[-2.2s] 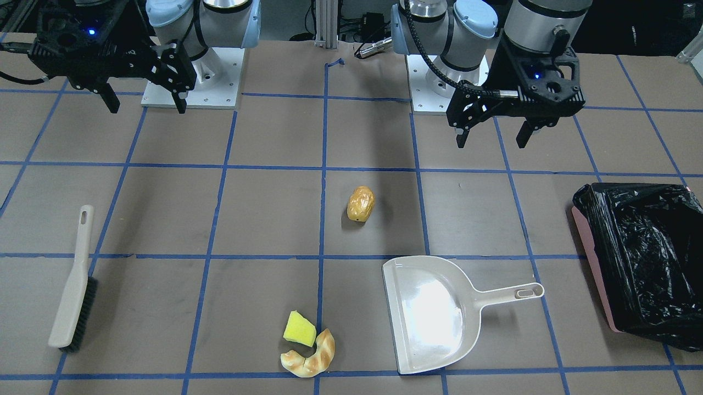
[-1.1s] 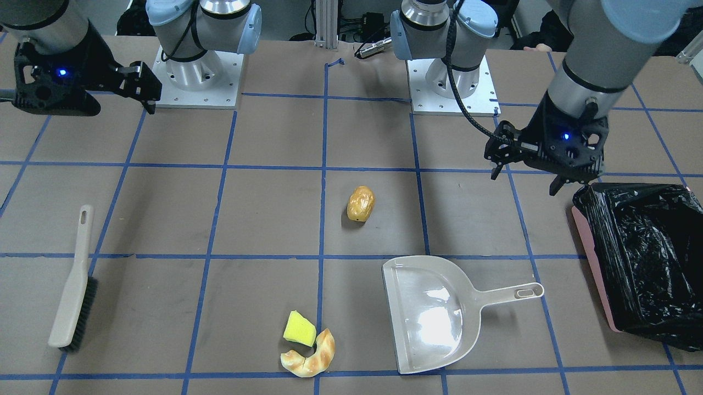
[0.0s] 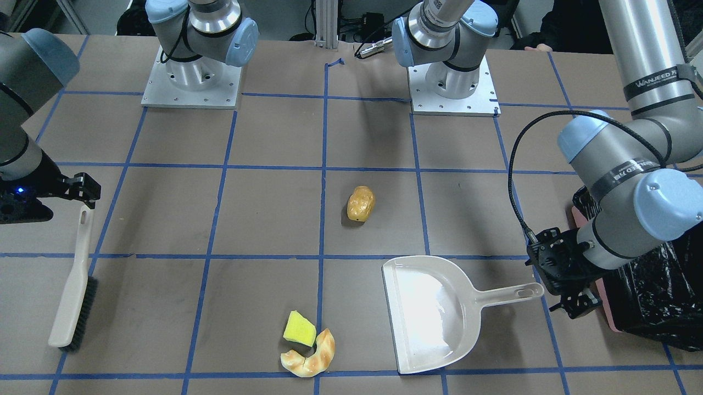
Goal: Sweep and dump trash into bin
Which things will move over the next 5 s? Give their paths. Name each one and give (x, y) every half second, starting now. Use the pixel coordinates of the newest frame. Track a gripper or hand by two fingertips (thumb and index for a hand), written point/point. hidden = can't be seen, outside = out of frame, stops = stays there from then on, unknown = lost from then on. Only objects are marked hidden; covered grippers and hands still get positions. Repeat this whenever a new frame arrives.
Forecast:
white hand brush: (75, 287) (75, 287) (75, 287) (85, 286) (105, 282) (126, 279) (205, 262) (242, 282) (273, 308) (316, 315) (376, 292)
yellow sponge piece: (299, 328) (299, 328) (299, 328) (299, 328) (299, 328) (299, 328) (299, 328) (306, 328) (315, 328) (340, 322) (403, 305)
curved croissant: (311, 358) (311, 358) (311, 358) (311, 358) (311, 358) (311, 358) (311, 358) (318, 358) (326, 358) (352, 358) (404, 343)
person's hand: (538, 45)/(524, 48) (538, 45)/(523, 48) (538, 45)/(522, 48) (532, 43)/(519, 48) (521, 39)/(513, 47) (509, 35)/(508, 46) (509, 35)/(508, 47) (515, 38)/(509, 47) (520, 42)/(509, 46) (525, 45)/(510, 46) (526, 38)/(518, 45)
robot's left gripper: (551, 305)/(528, 264) (543, 316)/(525, 275) (531, 311)/(515, 273) (519, 303)/(511, 283) (511, 300)/(506, 285) (507, 298)/(502, 283) stops
robot's right gripper: (92, 206)/(43, 209) (106, 222)/(62, 226) (105, 225)/(70, 229) (95, 227)/(82, 228) (91, 225)/(77, 226) (136, 214)/(121, 214) (221, 199)/(208, 198) (254, 225)/(242, 224) (268, 258)/(255, 258) (314, 248)/(302, 249) (372, 228)/(361, 230)

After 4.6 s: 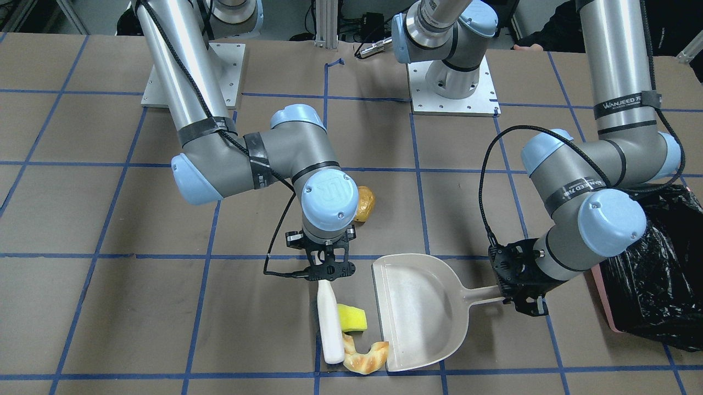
white hand brush: (328, 309) (388, 287) (381, 275) (333, 269) (327, 232) (324, 193) (337, 177) (373, 192) (395, 205) (357, 212) (320, 218)
white dustpan: (428, 309) (428, 309) (433, 296) (441, 273) (439, 251) (437, 230) (435, 218) (436, 218) (437, 219) (434, 222) (432, 225)
brown potato: (360, 204) (360, 204) (360, 204) (360, 204) (360, 204) (360, 204) (372, 207) (400, 212) (422, 218) (415, 220) (409, 222)
yellow sponge piece: (351, 318) (416, 302) (444, 283) (447, 264) (445, 243) (442, 222) (442, 210) (447, 210) (450, 210) (445, 213) (441, 216)
curved croissant: (365, 358) (414, 340) (435, 318) (437, 294) (435, 271) (433, 249) (433, 237) (437, 238) (439, 240) (436, 242) (433, 245)
person's hand: (526, 45)/(511, 46) (526, 36)/(520, 45) (544, 27)/(539, 38) (574, 16)/(565, 27) outside outside outside outside outside outside outside
robot's left gripper: (505, 300)/(500, 285) (504, 300)/(499, 285) (506, 295)/(501, 280) (515, 273)/(512, 258) (507, 233)/(504, 220) (504, 213)/(501, 201) (504, 212)/(501, 199) (504, 212)/(501, 200) (506, 213)/(503, 201) (506, 215)/(503, 203) (502, 217)/(498, 205)
robot's right gripper: (325, 244)/(313, 245) (383, 224)/(371, 226) (396, 212)/(385, 215) (341, 200)/(328, 200) (301, 151)/(289, 148) (324, 113)/(314, 109) (361, 127)/(351, 124) (399, 149)/(389, 148) (412, 154)/(402, 153) (389, 150)/(379, 149) (364, 153)/(352, 152)

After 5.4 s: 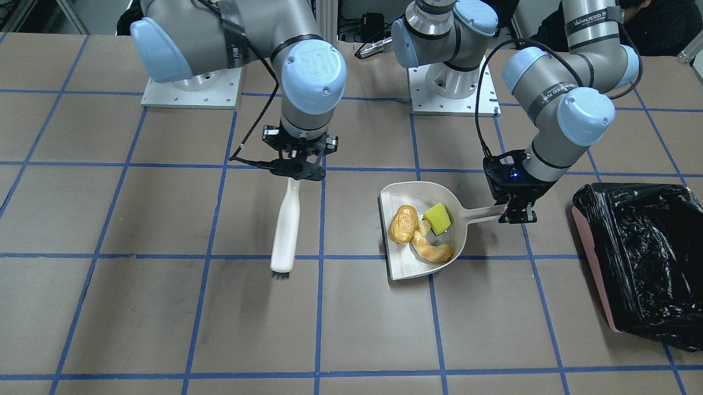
white hand brush: (287, 224) (209, 247) (131, 270) (88, 283) (80, 284) (77, 286) stops
white dustpan: (429, 228) (459, 232) (489, 236) (540, 237) (614, 234) (657, 227) (674, 216) (690, 205) (693, 197) stops
brown potato: (403, 224) (435, 226) (467, 228) (514, 221) (576, 204) (620, 193) (651, 188) (679, 183) (654, 200) hidden hidden
yellow sponge piece: (437, 218) (466, 220) (495, 221) (541, 220) (605, 216) (648, 211) (676, 206) (702, 201) (701, 193) hidden hidden
curved croissant: (431, 247) (465, 252) (499, 257) (550, 255) (619, 247) hidden hidden hidden (702, 211) (682, 243) (658, 282)
robot's left gripper: (501, 220)/(497, 208) (507, 222)/(501, 210) (542, 221)/(534, 207) (605, 209)/(592, 196) (650, 194)/(636, 183) (676, 179)/(662, 170) (702, 162)/(688, 153) outside outside outside outside
robot's right gripper: (306, 155)/(293, 153) (215, 175)/(202, 173) (140, 200)/(126, 198) (105, 220)/(91, 220) (100, 224)/(87, 223) (99, 226)/(86, 226) (104, 231)/(77, 231) (100, 232)/(60, 233) (86, 210)/(31, 211) (91, 135)/(30, 137) (172, 90)/(112, 87)

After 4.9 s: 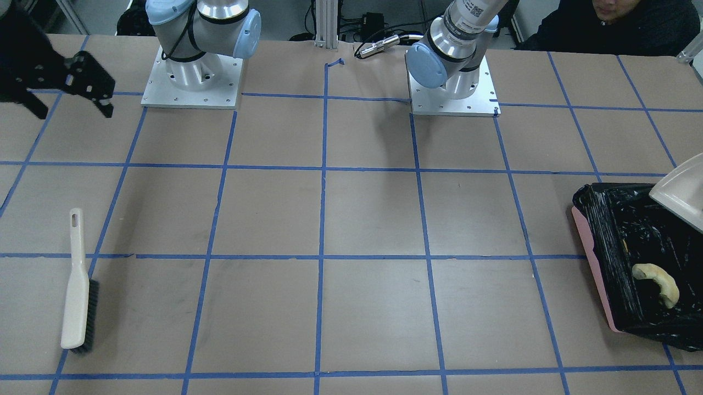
white dustpan: (699, 195) (696, 199) (692, 203) (677, 220) (628, 241) (559, 264) (497, 285) (470, 296) (464, 302) (458, 307) (454, 311)
person's hand: outside outside (590, 28)/(583, 18) (592, 25)/(585, 14) (591, 26)/(583, 15) (587, 28)/(578, 19) (584, 31)/(574, 23) (583, 30)/(574, 23) (582, 29)/(572, 23) stops
robot's left gripper: outside outside outside outside outside (664, 248)/(653, 233) (585, 287)/(579, 270) (546, 309)/(543, 292) (533, 314)/(531, 298) (533, 316)/(530, 300) (534, 322)/(527, 292)
robot's right gripper: (153, 95)/(93, 93) (187, 99)/(127, 95) (183, 123)/(121, 120) stops

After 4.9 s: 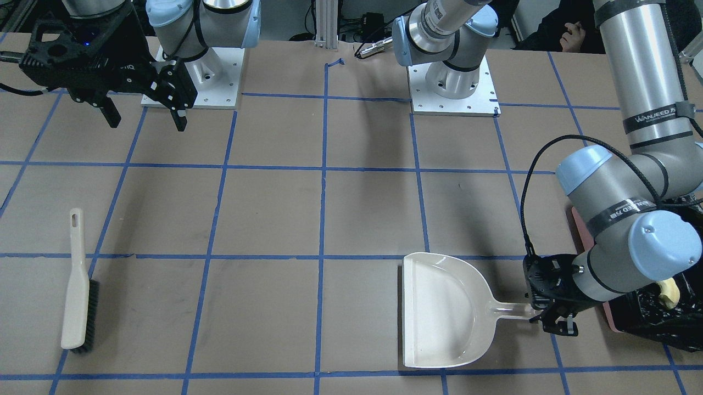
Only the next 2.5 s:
robot's left gripper: (532, 320)/(527, 295) (542, 319)/(531, 281) (529, 295)/(509, 255) (521, 228)/(489, 194) (529, 179)/(479, 159) (523, 152)/(470, 144)

